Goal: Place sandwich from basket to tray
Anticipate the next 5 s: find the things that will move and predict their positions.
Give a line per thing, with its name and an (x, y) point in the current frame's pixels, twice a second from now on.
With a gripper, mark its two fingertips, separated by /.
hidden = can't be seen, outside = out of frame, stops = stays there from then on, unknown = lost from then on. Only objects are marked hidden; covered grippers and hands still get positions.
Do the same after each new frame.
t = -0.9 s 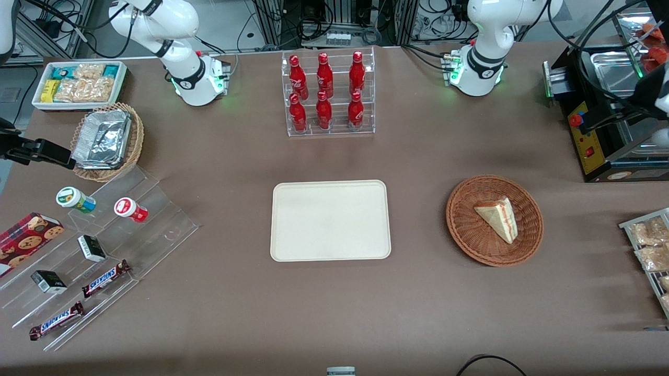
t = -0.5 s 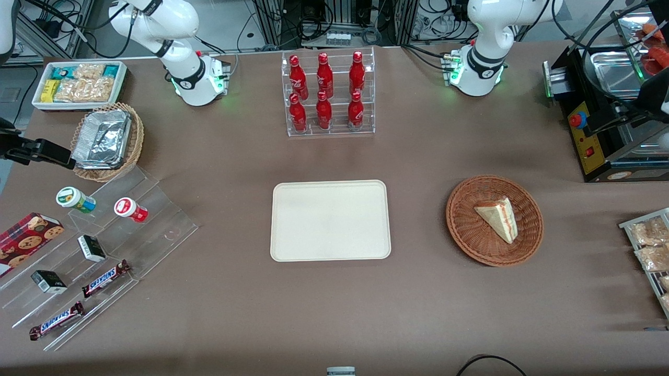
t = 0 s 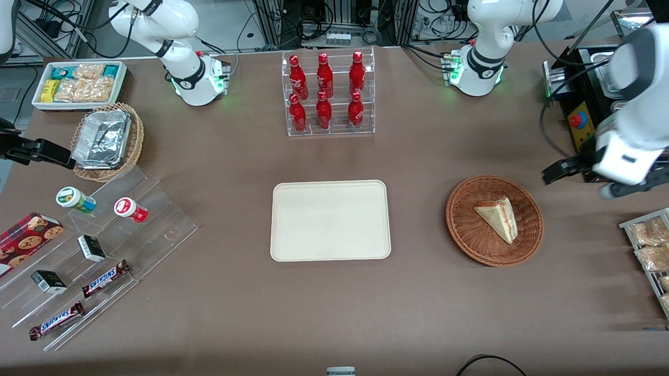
triangular sandwich: (500, 218) (500, 218) (500, 218) (500, 218) (500, 219) (502, 220) (470, 218) (436, 217) (400, 220) (363, 222) (361, 223)
gripper: (547, 180)/(582, 169) (509, 203)/(535, 187) (495, 208)/(517, 191) (491, 214)/(511, 197) (494, 215)/(506, 204) (499, 213)/(504, 208) (485, 211)/(489, 208) (428, 201)/(433, 199) (372, 201)/(376, 200) (361, 209)/(365, 208) (359, 214)/(364, 213)

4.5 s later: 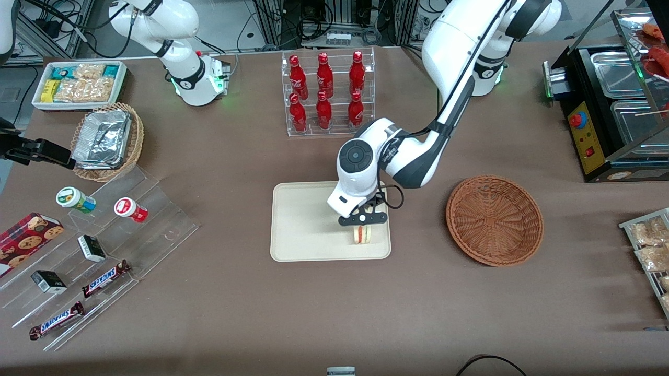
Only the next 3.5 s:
gripper: (361, 209)/(366, 208) (359, 214)/(364, 213) (351, 215)/(371, 213) (346, 219)/(375, 216) (389, 238)/(419, 230) (444, 247)/(476, 238) (497, 220)/(531, 213) (541, 169)/(581, 164)

